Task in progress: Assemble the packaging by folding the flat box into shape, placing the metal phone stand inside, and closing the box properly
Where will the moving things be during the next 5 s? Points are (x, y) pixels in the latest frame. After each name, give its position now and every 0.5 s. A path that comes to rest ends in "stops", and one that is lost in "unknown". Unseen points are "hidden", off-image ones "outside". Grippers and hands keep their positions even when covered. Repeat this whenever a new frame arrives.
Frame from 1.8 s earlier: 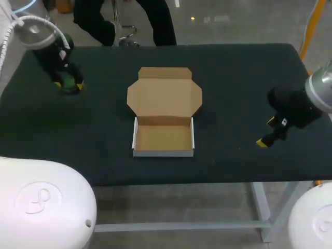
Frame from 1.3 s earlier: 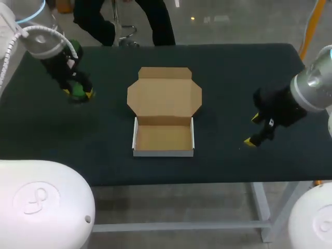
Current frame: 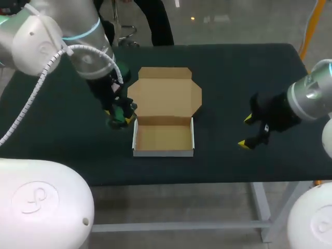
dark metal phone stand: (120, 116) (135, 121) (151, 125) (156, 126) (160, 128) (163, 135) stops
robot's left gripper: (120, 114) (138, 121) (150, 122) (156, 123) (158, 127) (162, 132) (164, 133) (163, 130) (161, 130) (162, 132) (165, 132)

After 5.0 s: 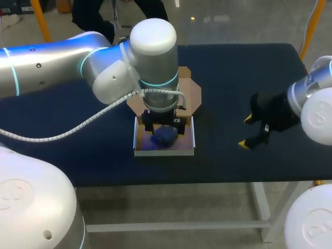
white cardboard box: (164, 111) (164, 111) (164, 111) (164, 111) (164, 113) (164, 117) stops
dark metal phone stand: (165, 135) (165, 135) (165, 135) (165, 136) (165, 138) (165, 142) stops
robot's left gripper: (165, 132) (165, 132) (164, 134) (165, 141) (168, 150) (169, 156) (168, 159) (169, 149) (154, 136) (137, 121) (127, 115)

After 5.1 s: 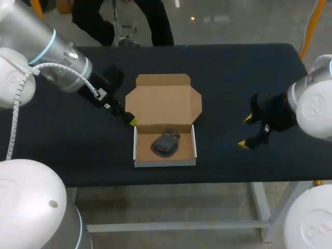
robot's left gripper: (127, 114) (124, 113) (115, 107) (112, 104) (116, 102) (124, 103) (129, 103) (135, 102) (135, 104) (139, 103) (141, 103)
robot's right gripper: (247, 132) (247, 132) (242, 127) (236, 113) (229, 102) (223, 94) (218, 88) (216, 87) (213, 85) stops

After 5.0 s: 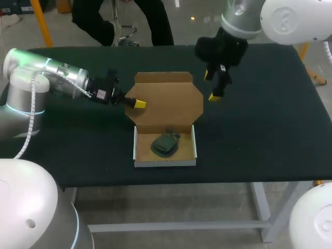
white cardboard box: (164, 119) (164, 119) (165, 120) (165, 121) (165, 122) (164, 124) (165, 127) stops
robot's right gripper: (211, 86) (211, 87) (211, 86) (211, 85) (209, 83) (206, 83) (204, 82) (201, 79) (186, 70) (171, 72) (166, 76)

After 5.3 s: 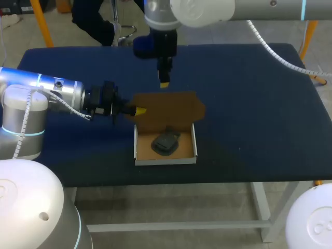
robot's right gripper: (163, 79) (162, 85) (163, 90) (163, 93) (163, 94) (162, 96) (161, 97) (160, 94) (171, 80) (174, 79) (175, 80)

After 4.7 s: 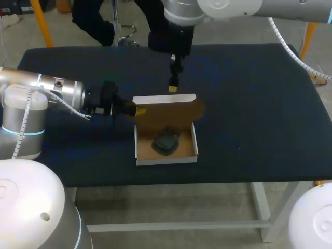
white cardboard box: (165, 129) (166, 131) (167, 136) (166, 137) (166, 139) (166, 141) (166, 143) stops
robot's left gripper: (142, 109) (143, 111) (142, 116) (142, 118) (142, 119) (142, 120) (142, 123) (142, 126) (143, 128) (143, 132) (143, 134)
robot's right gripper: (174, 79) (176, 81) (182, 85) (188, 88) (188, 90) (197, 99) (202, 108) (203, 113) (202, 116) (201, 122) (200, 129)

